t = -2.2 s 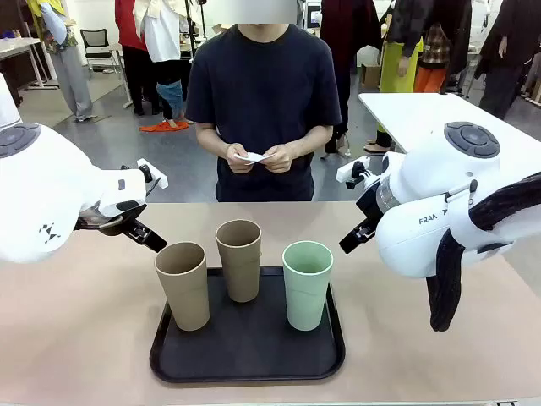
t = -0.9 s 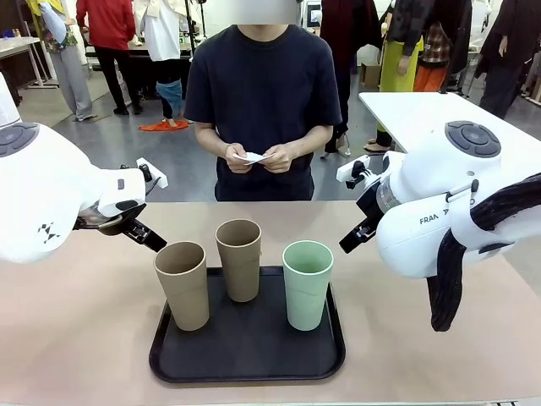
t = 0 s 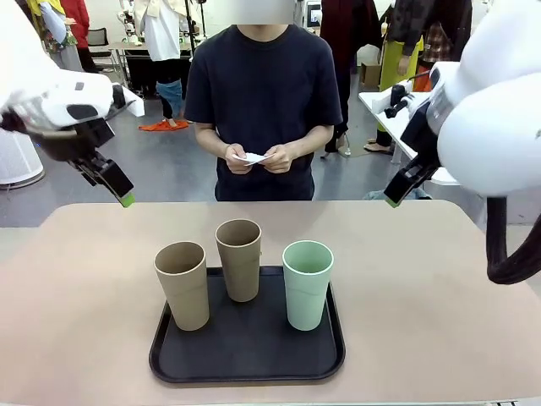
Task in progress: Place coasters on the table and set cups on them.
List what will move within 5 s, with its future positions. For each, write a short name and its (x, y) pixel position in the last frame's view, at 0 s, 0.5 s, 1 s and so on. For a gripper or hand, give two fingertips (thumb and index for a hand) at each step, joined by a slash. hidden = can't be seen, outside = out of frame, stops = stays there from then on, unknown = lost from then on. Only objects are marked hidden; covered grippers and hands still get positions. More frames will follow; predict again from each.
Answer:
white scalloped coaster: (257, 158) (257, 158) (257, 158) (257, 158) (256, 158) (256, 157) (255, 156) (260, 160) (273, 168) (274, 190) (275, 212)
stack of white coasters: (250, 157) (250, 157) (250, 157) (250, 157) (250, 157) (249, 156) (249, 156) (249, 152) (249, 145) (243, 147) (237, 150)
hand on the left: (245, 156)/(250, 162) (246, 156)/(250, 162) (245, 156)/(250, 162) (245, 156)/(250, 162) (245, 155)/(249, 161) (243, 154)/(248, 160) (243, 154)/(248, 160) (242, 150)/(247, 157) (237, 139)/(246, 147) (232, 142)/(241, 150) (227, 146)/(235, 153)
hand on the right: (265, 154)/(260, 162) (265, 154)/(260, 162) (265, 154)/(260, 162) (265, 153)/(260, 162) (264, 153)/(259, 161) (264, 152)/(258, 160) (264, 152)/(258, 160) (270, 157)/(263, 165) (286, 167)/(276, 174) (271, 162)/(261, 169) (256, 156)/(247, 164)
robot's left gripper: (128, 202)/(100, 181) (118, 194)/(89, 172) (121, 195)/(92, 175) (67, 140)/(61, 164) outside outside outside stops
robot's right gripper: (424, 178)/(392, 203) (442, 174)/(409, 203) (438, 176)/(405, 203) (461, 202)/(451, 198) (539, 213)/outside outside outside stops

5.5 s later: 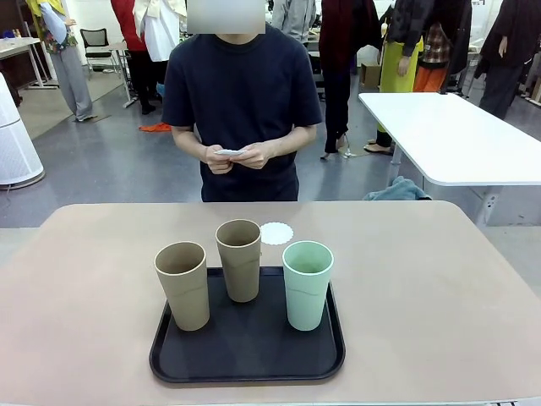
stack of white coasters: (231, 152) (232, 154) (233, 156) (255, 153) (268, 156) (277, 159) (273, 158) (269, 157) (265, 156) stops
hand on the left: (222, 150)/(230, 156) (225, 152)/(232, 159) (227, 155)/(234, 161) (248, 151)/(254, 157) (262, 155)/(266, 161) (271, 158)/(274, 163) (268, 157)/(269, 163) (264, 156)/(264, 162) (260, 156)/(259, 162) stops
hand on the right: (241, 150)/(232, 158) (241, 152)/(233, 160) (241, 155)/(235, 162) (264, 151)/(256, 158) (277, 153)/(270, 161) (287, 156)/(281, 164) (281, 156)/(275, 163) (275, 155)/(270, 162) (270, 155)/(265, 162) stops
robot's right gripper: outside outside (528, 184)/(517, 167) (471, 224)/(464, 248) (460, 250)/(459, 277) (458, 247)/(457, 274) (418, 221)/(429, 246) (407, 237)/(419, 262) (406, 239)/(417, 264) (401, 242)/(413, 269) (357, 261)/(369, 289)

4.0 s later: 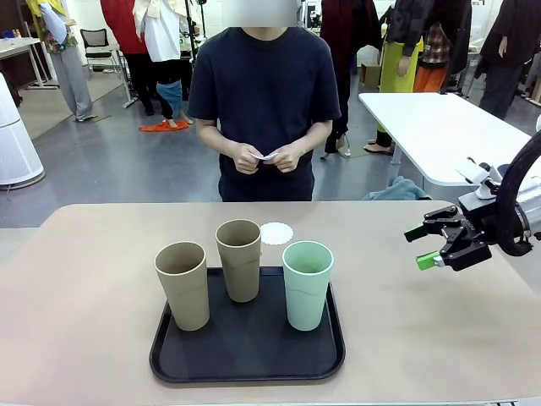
robot's right gripper: (406, 239)/(417, 264) (401, 242)/(413, 269) (357, 261)/(369, 289) (346, 271)/(359, 298) (348, 270)/(360, 297) (338, 281)/(353, 309) (332, 266)/(342, 295) (325, 275)/(336, 305) (323, 278)/(334, 309) (315, 285)/(325, 316) (311, 283)/(320, 312)

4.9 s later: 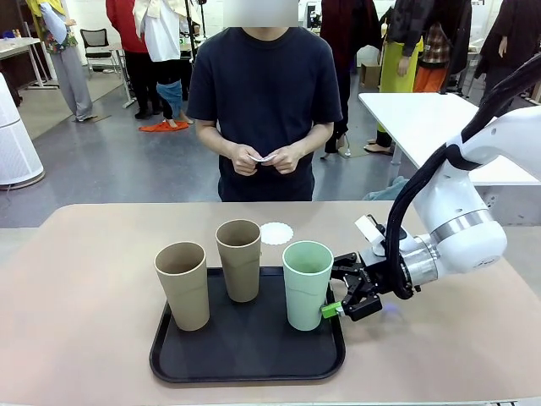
light green cup: (307, 284) (307, 284) (307, 284) (304, 284) (298, 282) (299, 273) (301, 234) (302, 196) (299, 159) (287, 147) (279, 159)
robot's right gripper: (312, 283)/(320, 313) (309, 284)/(318, 314) (302, 287)/(312, 317) (292, 289)/(301, 318) (284, 292)/(292, 317) (283, 287)/(292, 311) (284, 214)/(291, 235) (284, 189)/(289, 209) (285, 180)/(289, 197) (273, 161)/(277, 172) (268, 175)/(271, 188)

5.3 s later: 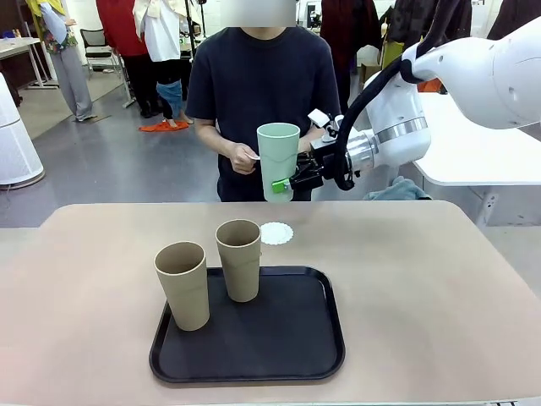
light green cup: (278, 161) (278, 161) (279, 164) (281, 175) (283, 184) (283, 184) (280, 197) (277, 203) (274, 203) stops
robot's right gripper: (268, 176)/(272, 188) (268, 176)/(272, 188) (272, 179)/(275, 192) (275, 192)/(278, 207) (275, 193)/(277, 208) (275, 193)/(277, 208) (271, 210)/(277, 226) (268, 213)/(275, 229) (264, 212)/(270, 228) (265, 206)/(269, 221) (264, 208)/(267, 222)

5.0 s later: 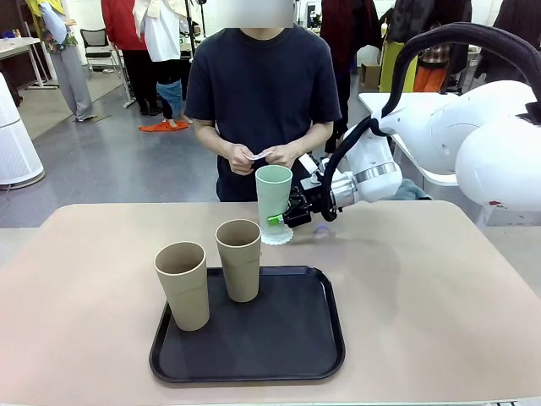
robot's right gripper: (264, 208)/(267, 222) (266, 210)/(269, 224) (266, 214)/(269, 228) (266, 214)/(270, 229) (268, 213)/(272, 229) (268, 213)/(272, 230) (271, 212)/(276, 229) (275, 209)/(279, 226) (276, 211)/(281, 227) (285, 207)/(291, 223) (305, 199)/(310, 215)

